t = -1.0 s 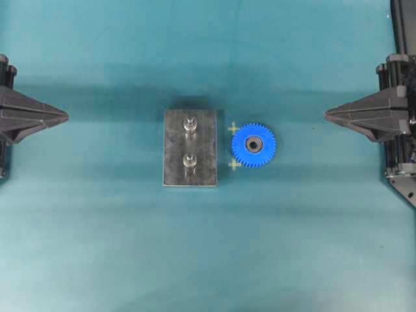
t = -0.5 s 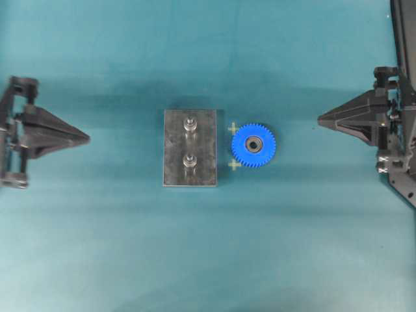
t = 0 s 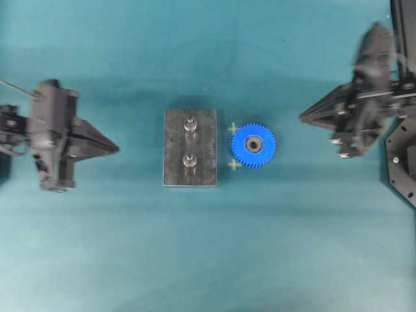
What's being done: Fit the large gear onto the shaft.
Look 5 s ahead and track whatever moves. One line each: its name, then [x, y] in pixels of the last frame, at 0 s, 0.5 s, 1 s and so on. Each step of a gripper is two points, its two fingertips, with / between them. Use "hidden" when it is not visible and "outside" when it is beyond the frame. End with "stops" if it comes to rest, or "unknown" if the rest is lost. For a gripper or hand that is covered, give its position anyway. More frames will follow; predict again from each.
large blue gear: [254, 145] [254, 145] [254, 145] [254, 145] [254, 145] [255, 145] [225, 133] [195, 120] [192, 116] [190, 120] [190, 120]
robot's left gripper: [122, 150]/[122, 152] [141, 154]/[141, 156] stops
robot's right gripper: [305, 117]/[306, 117] [277, 132]/[285, 118] [249, 140]/[266, 110] [251, 142]/[268, 111] [255, 146]/[271, 115] [258, 140]/[267, 124] [227, 119]/[236, 102] [198, 113]/[206, 95] [195, 109]/[203, 91] [194, 114]/[200, 95] [194, 114]/[201, 96]

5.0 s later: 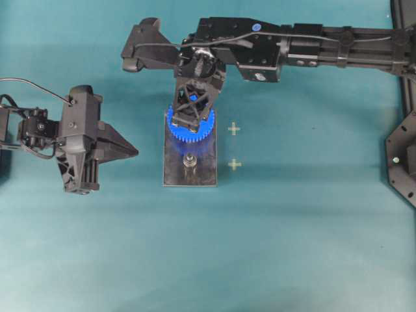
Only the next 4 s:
robot's left gripper: [142, 154]/[142, 155] [142, 154]/[142, 156] [142, 154]/[142, 156] [142, 155]/[142, 156] [142, 154]/[142, 156] [111, 146]/[111, 148] [67, 142]/[67, 144] [57, 147]/[56, 148] [55, 150]/[54, 152]
robot's right gripper: [194, 114]/[201, 96] [193, 117]/[202, 94] [189, 124]/[199, 96] [189, 136]/[198, 108] [195, 130]/[204, 102] [239, 119]/[248, 88] [286, 125]/[291, 94] [336, 144]/[337, 113] [343, 154]/[346, 129]

